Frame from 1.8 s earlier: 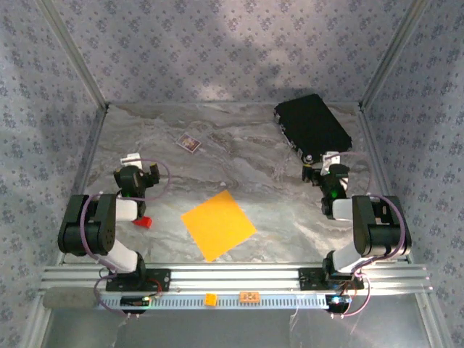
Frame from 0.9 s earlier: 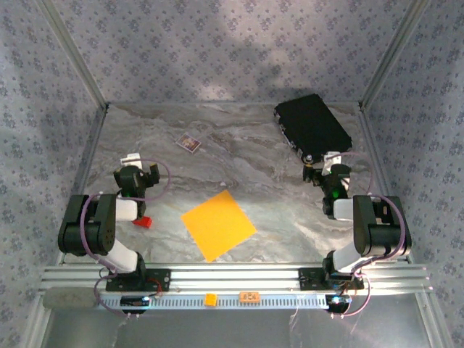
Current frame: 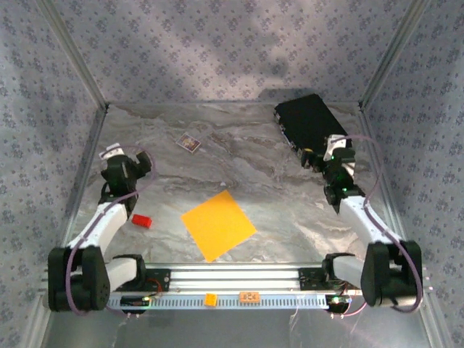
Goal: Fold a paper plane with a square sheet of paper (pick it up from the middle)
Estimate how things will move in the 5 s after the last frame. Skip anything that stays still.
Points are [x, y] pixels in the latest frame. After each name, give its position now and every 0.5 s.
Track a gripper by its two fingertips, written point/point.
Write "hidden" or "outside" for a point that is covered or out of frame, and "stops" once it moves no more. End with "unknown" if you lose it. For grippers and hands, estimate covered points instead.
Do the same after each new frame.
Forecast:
orange square paper sheet: [218, 225] [218, 225] [218, 225] [225, 217] [224, 213] [224, 212] [223, 209] stops
robot's left gripper: [116, 167]/[139, 155] [167, 200]/[185, 186] [201, 221]/[223, 213] [209, 210]/[233, 209] [210, 199]/[234, 203] [211, 209]/[234, 205] [210, 204]/[234, 206] [209, 200]/[234, 201] [213, 202]/[238, 202] [210, 205]/[235, 205] [210, 207]/[235, 207]
robot's right gripper: [309, 151]/[334, 153] [292, 171]/[310, 181] [271, 190]/[289, 201] [272, 190]/[291, 201] [274, 190]/[292, 201] [274, 188]/[292, 200] [275, 188]/[293, 200] [279, 183]/[297, 196] [281, 181]/[298, 195] [280, 185]/[297, 199] [278, 186]/[296, 199]

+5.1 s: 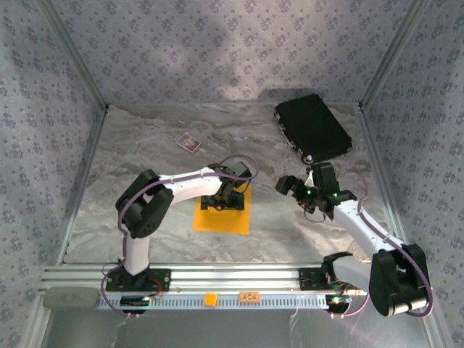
orange square paper sheet: [223, 208] [223, 208] [223, 208] [223, 208] [223, 208] [223, 207] [224, 207] [226, 206] [229, 202] [239, 196] [247, 195]
robot's left gripper: [210, 207]/[235, 207] [210, 208]/[235, 208] [209, 205]/[234, 206] [211, 205]/[236, 207] [212, 207]/[236, 209] [213, 207]/[237, 209] [217, 207]/[234, 208] [220, 206]/[231, 206] [226, 201]/[236, 200] [234, 197]/[242, 194] [242, 195]/[248, 191]

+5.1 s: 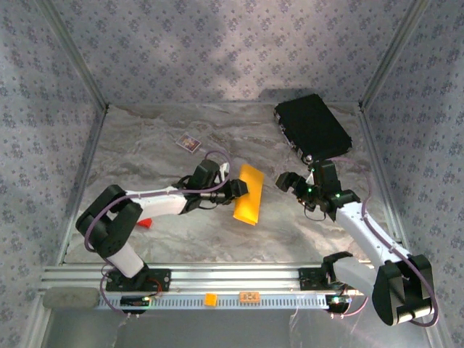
orange square paper sheet: [249, 194] [242, 202] [241, 204] stops
robot's left gripper: [243, 195]/[249, 191] [237, 203]/[242, 199] [232, 208]/[241, 203] [222, 207]/[234, 203] [221, 207]/[233, 203] [221, 207]/[234, 203] [220, 206]/[237, 201] [205, 190]/[226, 184] [215, 198]/[227, 192] [224, 201]/[232, 196] [228, 201]/[235, 197]
robot's right gripper: [279, 183]/[296, 197] [276, 182]/[293, 195] [267, 183]/[283, 194] [262, 187]/[271, 193] [250, 200]/[252, 200] [245, 205]/[245, 205] stops

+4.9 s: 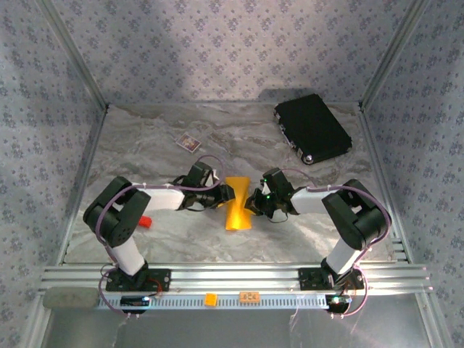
robot's left gripper: [228, 201]/[235, 197] [221, 201]/[234, 195] [225, 204]/[237, 199] [222, 204]/[234, 199] [221, 203]/[234, 198] [221, 203]/[231, 200] [218, 199]/[231, 196] [219, 203]/[229, 200] [218, 197]/[234, 193] [222, 203]/[234, 200] [228, 203]/[235, 201]

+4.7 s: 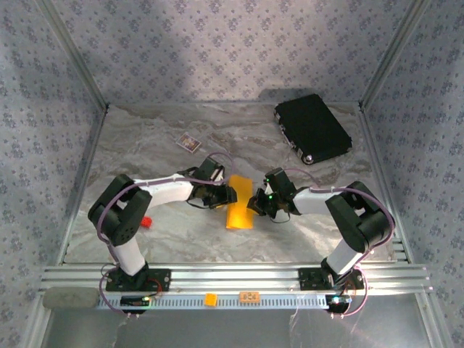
robot's left gripper: [225, 204]/[235, 201] [228, 203]/[235, 200] [226, 203]/[234, 201] [226, 203]/[234, 202] [226, 203]/[235, 202] [226, 203]/[235, 202] [226, 203]/[235, 202] [226, 203]/[235, 202] [226, 203]/[235, 202] [222, 190]/[234, 187] [237, 189]/[237, 189]
robot's right gripper: [248, 207]/[249, 208] [258, 192]/[261, 194] [270, 195]/[273, 198] [269, 196]/[272, 198] [268, 198]/[271, 200] [266, 199]/[269, 201] [262, 202]/[263, 202] [248, 200]/[249, 201] stops

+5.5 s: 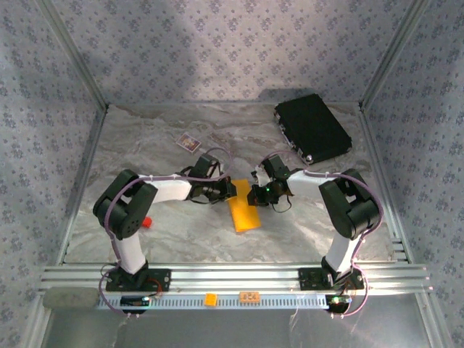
robot's left gripper: [237, 195]/[237, 195] [233, 200]/[233, 200] [232, 191]/[232, 191] [230, 193]/[230, 193] [231, 190]/[231, 190] [224, 182]/[224, 182] [220, 174]/[220, 174] [236, 197]/[236, 197] [234, 203]/[234, 203] [235, 200]/[235, 200] [235, 210]/[235, 210]

